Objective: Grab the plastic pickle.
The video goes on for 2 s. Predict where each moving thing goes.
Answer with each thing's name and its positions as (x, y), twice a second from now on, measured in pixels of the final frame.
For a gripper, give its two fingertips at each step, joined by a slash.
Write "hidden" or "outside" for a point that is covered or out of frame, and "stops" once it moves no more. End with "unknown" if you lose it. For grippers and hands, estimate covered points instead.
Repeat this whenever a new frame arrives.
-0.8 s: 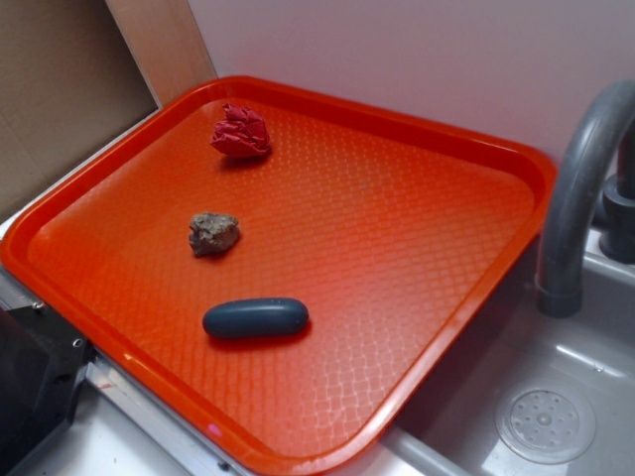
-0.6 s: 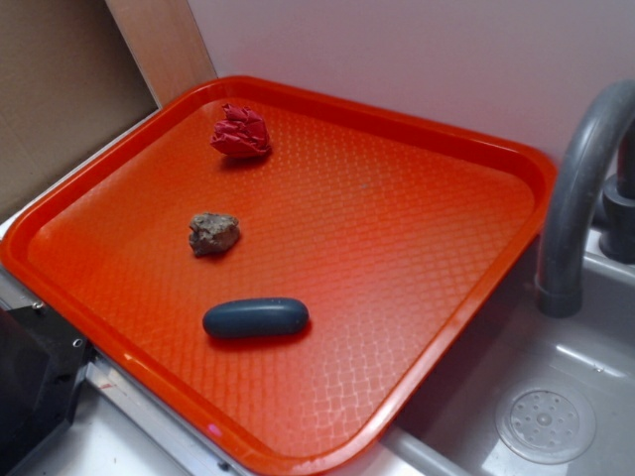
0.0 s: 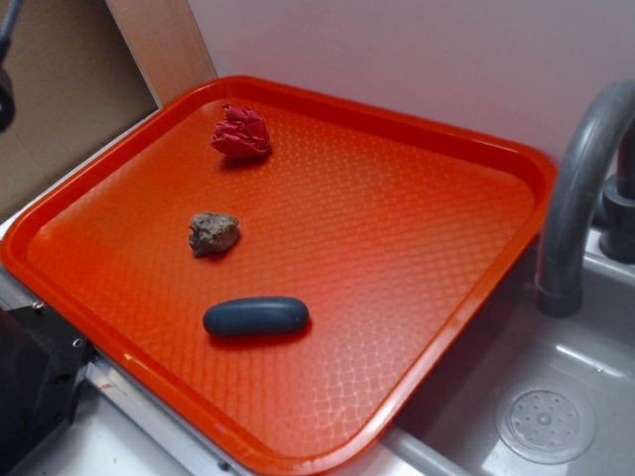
robot's right gripper: (0, 53)/(14, 94) (152, 141)/(141, 201) (253, 231)/(248, 295) (268, 291)/(260, 358) (271, 303)/(266, 352)

